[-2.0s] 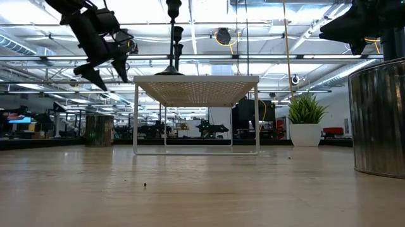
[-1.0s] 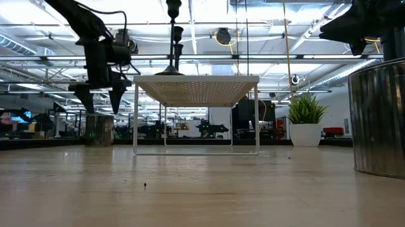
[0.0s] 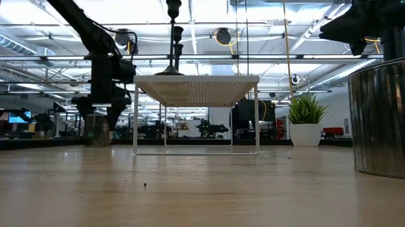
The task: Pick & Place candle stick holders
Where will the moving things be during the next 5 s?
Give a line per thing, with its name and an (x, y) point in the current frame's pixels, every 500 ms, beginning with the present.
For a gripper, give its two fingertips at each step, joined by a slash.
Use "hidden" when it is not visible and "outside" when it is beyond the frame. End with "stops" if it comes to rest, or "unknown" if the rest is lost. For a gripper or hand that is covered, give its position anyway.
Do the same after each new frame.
ribbed metal cup candle holder: (97, 131) (94, 131) (95, 131) (96, 131) (97, 131) (97, 131) (94, 126) (82, 101) (74, 69) (67, 36) (66, 12)
robot's left gripper: (89, 129)/(110, 131) (88, 127)/(107, 131) (86, 131)/(107, 134) (82, 138)/(103, 141) (88, 137)/(109, 140) (90, 137)/(109, 139) (83, 136)/(102, 138) (71, 116)/(91, 115) (70, 84)/(91, 78) (56, 54)/(81, 42) (61, 31)/(89, 4)
robot's right gripper: (319, 30)/(318, 36) (319, 30)/(318, 36) (319, 30)/(318, 36) (319, 30)/(318, 36) (319, 30)/(318, 36) (319, 30)/(318, 36) (318, 30)/(318, 36) (318, 29)/(318, 36) (317, 8)/(316, 15) (315, 6)/(313, 13) (304, 0)/(302, 8)

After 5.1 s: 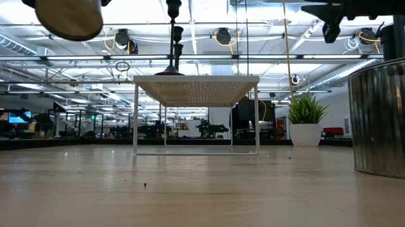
ribbed metal cup candle holder: (69, 8) hidden hidden hidden hidden hidden hidden (239, 0) (242, 1) (248, 1) (256, 2)
robot's left gripper: (66, 29)/outside outside outside outside outside outside outside outside outside (241, 4)/outside (257, 1)/outside
robot's right gripper: outside/(300, 8) outside/(300, 7) outside outside outside outside outside outside outside outside outside/(255, 7)

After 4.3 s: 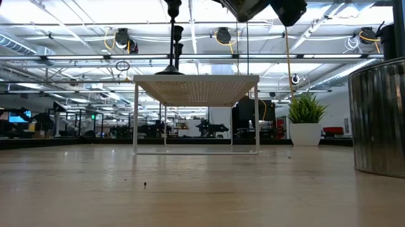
ribbed metal cup candle holder: (244, 1) (253, 2) (261, 2) (268, 3) (269, 5) (272, 7) (275, 7) (277, 5) (278, 5) (281, 4) (284, 3)
robot's left gripper: (238, 2)/outside outside (261, 12)/outside (263, 10)/outside (262, 16)/outside (265, 19)/outside (269, 18)/outside (272, 20)/outside (272, 21)/outside (271, 23)/outside (278, 16)/outside
robot's right gripper: outside outside/(259, 4) outside/(254, 21) outside/(257, 14) outside/(253, 18) outside/(247, 20) outside/(252, 25) (268, 2)/(255, 29) outside/(254, 26) (264, 1)/(255, 26) outside/(262, 21)

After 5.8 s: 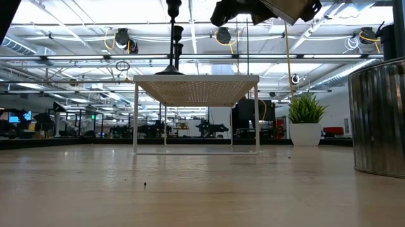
ribbed metal cup candle holder: (287, 1) (289, 1) (292, 6) (297, 8) (292, 4) (264, 9) (242, 29) (230, 45) (225, 60) (218, 69) (213, 73)
robot's left gripper: (279, 6)/outside (277, 1)/outside outside outside outside outside outside outside (109, 13)/outside (129, 32)/(140, 8) (131, 41)/(143, 21)
robot's right gripper: outside/(268, 14) outside/(271, 19) outside/(274, 22) (290, 1)/(283, 23) outside/(282, 15) (247, 6)/(252, 21) (229, 25)/(232, 40) (218, 43)/(222, 58) (210, 56)/(216, 69) (206, 71)/(215, 82) (202, 75)/(211, 85)

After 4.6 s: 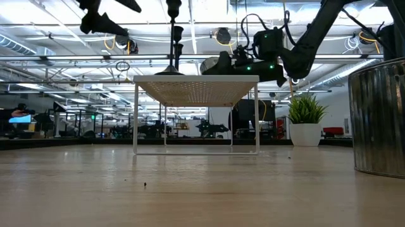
robot's left gripper: (130, 35)/(142, 11) (131, 42)/(143, 22) stops
robot's right gripper: (204, 72)/(213, 83) (200, 74)/(210, 85) (199, 77)/(210, 88) (199, 77)/(209, 88) (198, 76)/(208, 88) (198, 77)/(208, 88) (198, 79)/(208, 90) (198, 78)/(208, 89) (200, 73)/(210, 83) (204, 56)/(213, 67) (217, 38)/(225, 50)

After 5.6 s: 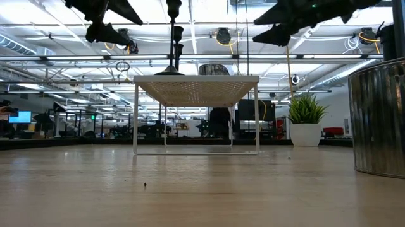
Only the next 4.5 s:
robot's left gripper: (132, 45)/(143, 25) (125, 50)/(123, 23) (108, 60)/(97, 32) (105, 67)/(95, 37) (105, 67)/(95, 37) (105, 69)/(95, 39) (104, 69)/(92, 38) (103, 67)/(89, 36) (102, 66)/(86, 34) (102, 66)/(86, 34)
robot's right gripper: (253, 22)/(253, 39) outside/(273, 18) outside/(288, 4) outside/(353, 57) outside/(338, 41) outside/(311, 13) outside/(317, 9) outside/(347, 42) outside/(349, 77) outside/(364, 90)

